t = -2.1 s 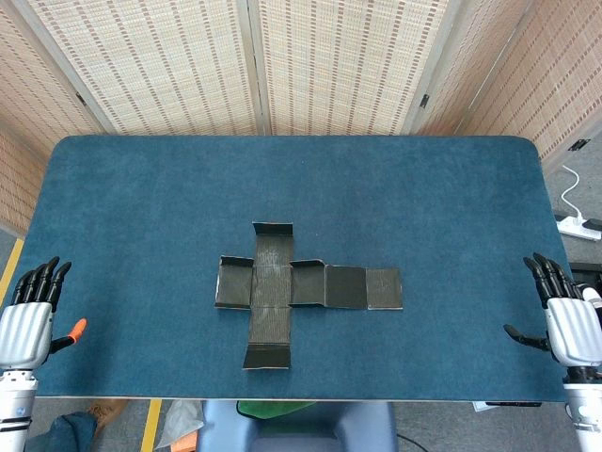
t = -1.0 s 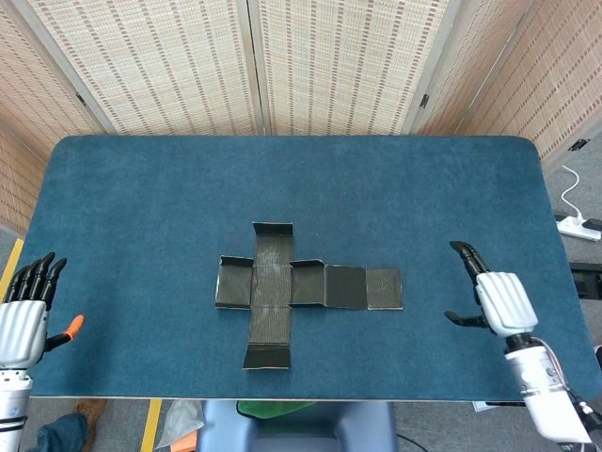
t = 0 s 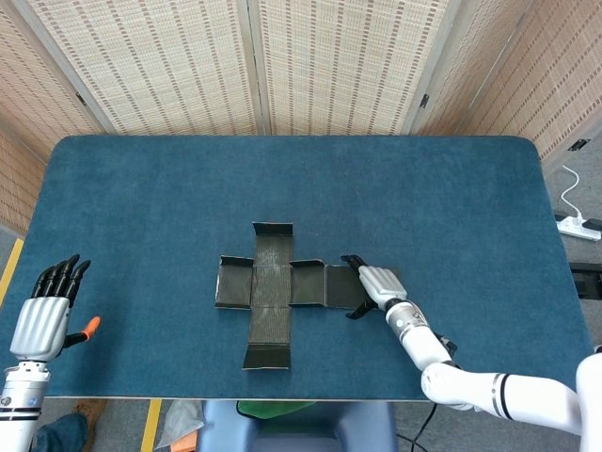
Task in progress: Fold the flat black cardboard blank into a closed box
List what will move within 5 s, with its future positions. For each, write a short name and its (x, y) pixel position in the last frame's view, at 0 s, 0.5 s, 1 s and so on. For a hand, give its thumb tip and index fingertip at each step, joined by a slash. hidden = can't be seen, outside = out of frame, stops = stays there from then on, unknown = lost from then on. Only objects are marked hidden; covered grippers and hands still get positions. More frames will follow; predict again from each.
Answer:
black cardboard box blank: (293, 291) (293, 291) (293, 291) (293, 291) (294, 287) (294, 284) (293, 282) (289, 278) (288, 277) (286, 278) (278, 278)
left robot hand: (99, 318)/(89, 261) (100, 321)/(91, 265) (100, 324)/(91, 267) (99, 326)/(89, 269) (104, 322)/(95, 266) (132, 302)/(128, 252) (166, 288)/(169, 240) (198, 284)/(205, 232) (217, 288)/(224, 233) (232, 297)/(238, 237) (241, 305)/(247, 246)
right robot hand: (346, 315)/(341, 257) (344, 312)/(337, 256) (340, 313)/(333, 258) (339, 310)/(332, 258) (339, 306)/(332, 260) (338, 302)/(329, 254) (336, 298)/(323, 250) (334, 294)/(316, 246) (330, 293)/(310, 246) (316, 289)/(294, 247) (292, 283)/(270, 247)

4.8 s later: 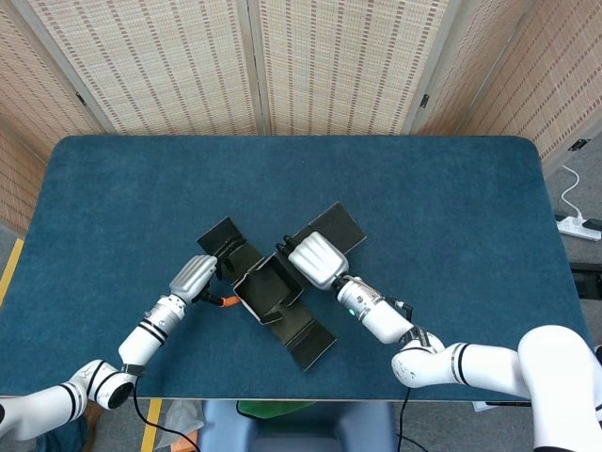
black cardboard box blank: (282, 279) (273, 277) (271, 275) (266, 281) (257, 273) (239, 258) (213, 237) (215, 236) (218, 243) (226, 249) (235, 253)
left robot hand: (240, 299)/(243, 240) (243, 315)/(254, 255) (251, 317)/(257, 261) (255, 313)/(252, 267) (244, 309)/(237, 267) (225, 296)/(215, 257) (196, 271)/(189, 241) (198, 274)/(193, 242) (211, 289)/(208, 247) (221, 297)/(218, 252) (227, 302)/(225, 254)
right robot hand: (301, 284)/(277, 247) (279, 280)/(260, 247) (274, 281)/(253, 250) (272, 281)/(249, 249) (295, 276)/(260, 232) (322, 269)/(293, 208) (343, 264)/(344, 186) (297, 245)/(301, 171) (267, 260)/(253, 188) (264, 276)/(227, 223) (263, 285)/(216, 250)

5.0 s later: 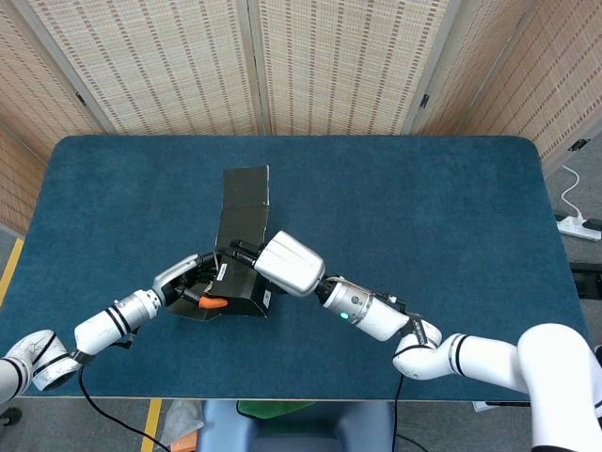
black cardboard box blank: (235, 253) (244, 261) (262, 268) (269, 268) (271, 269) (271, 269) (274, 269) (274, 270) (273, 269) (289, 261) (302, 257)
left robot hand: (227, 302)/(225, 254) (238, 314)/(234, 266) (248, 323)/(248, 270) (253, 322)/(253, 268) (252, 324)/(255, 266) (254, 323)/(255, 269) (256, 323)/(257, 271) (257, 323)/(257, 273) (256, 321)/(257, 273) (250, 316)/(253, 269) (234, 306)/(233, 250)
right robot hand: (263, 285)/(216, 250) (266, 300)/(235, 276) (276, 315)/(252, 293) (281, 318)/(258, 298) (282, 320)/(262, 301) (284, 320)/(266, 302) (286, 321)/(270, 303) (287, 323)/(272, 307) (287, 323)/(273, 308) (290, 317)/(272, 300) (310, 309)/(274, 277)

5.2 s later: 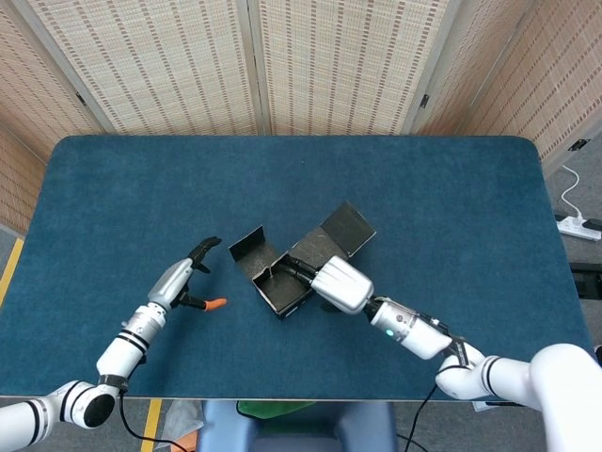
black cardboard box blank: (302, 258) (302, 258) (300, 257) (293, 252) (291, 244) (293, 240) (293, 240) (292, 239) (291, 236) (285, 228) (273, 221)
left robot hand: (226, 301)/(221, 240) (209, 296)/(199, 235) (205, 298)/(195, 238) (203, 299)/(192, 239) (203, 300)/(193, 240) (204, 301)/(194, 240) (204, 301)/(193, 240) (201, 299)/(190, 239) (201, 298)/(189, 239) (197, 295)/(188, 250) (204, 307)/(201, 289)
right robot hand: (322, 306)/(277, 265) (335, 345)/(319, 285) (320, 345)/(321, 286) (306, 323)/(316, 267) (310, 295)/(322, 242) (315, 289)/(326, 237) (309, 305)/(324, 252) (299, 301)/(321, 248) (296, 294)/(320, 243) (290, 284)/(315, 238) (284, 269)/(308, 231)

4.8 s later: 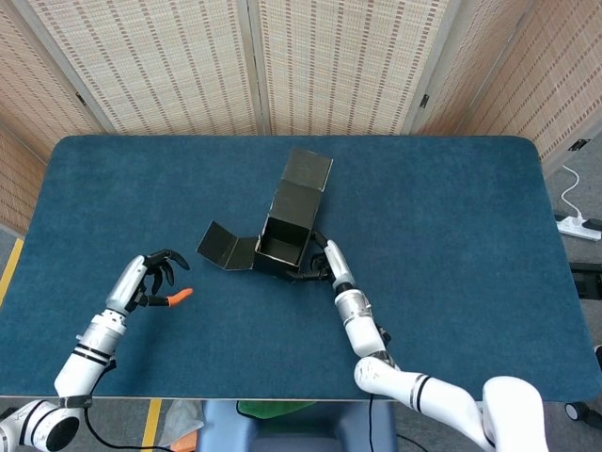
black cardboard box blank: (278, 219) (263, 224) (266, 241) (261, 258) (261, 265) (261, 262) (262, 260) (264, 256) (266, 253) (263, 254) (261, 258)
left robot hand: (192, 290)/(188, 268) (224, 334)/(224, 321) (210, 278)/(207, 250) (206, 268)/(210, 252) (216, 271)/(223, 252) (230, 278)/(240, 266) (236, 283)/(249, 274) (238, 290)/(254, 269) (242, 294)/(257, 275) (244, 299)/(258, 283) (244, 308)/(259, 291)
right robot hand: (285, 273)/(310, 232) (283, 264)/(303, 232) (288, 285)/(302, 247) (283, 305)/(296, 263) (278, 315)/(290, 269) (277, 315)/(288, 268) (277, 314)/(288, 266) (280, 309)/(290, 261) (280, 308)/(291, 259) (280, 311)/(288, 261) (278, 315)/(285, 264)

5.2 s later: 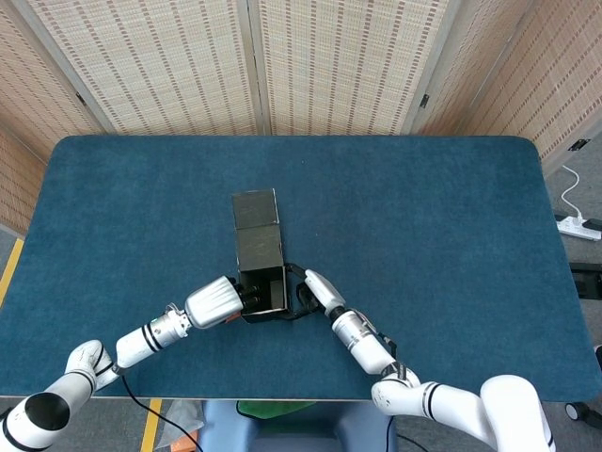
black cardboard box blank: (261, 259) (264, 260) (264, 261) (263, 262) (262, 261) (262, 254) (264, 245) (262, 253) (268, 258) stops
left robot hand: (244, 312)/(260, 294) (245, 312)/(261, 295) (247, 313)/(261, 296) (247, 313)/(262, 298) (243, 311)/(258, 296) (241, 303)/(255, 290) (229, 290)/(244, 263) (216, 287)/(229, 250) (214, 292)/(217, 240) (225, 305)/(227, 252) (244, 310)/(246, 258)
right robot hand: (277, 316)/(285, 266) (277, 319)/(288, 269) (277, 320)/(288, 269) (277, 321)/(288, 269) (277, 320)/(287, 268) (276, 315)/(288, 263) (276, 304)/(289, 253) (277, 319)/(287, 263) (287, 331)/(291, 269) (325, 295)/(331, 223) (339, 283)/(349, 213)

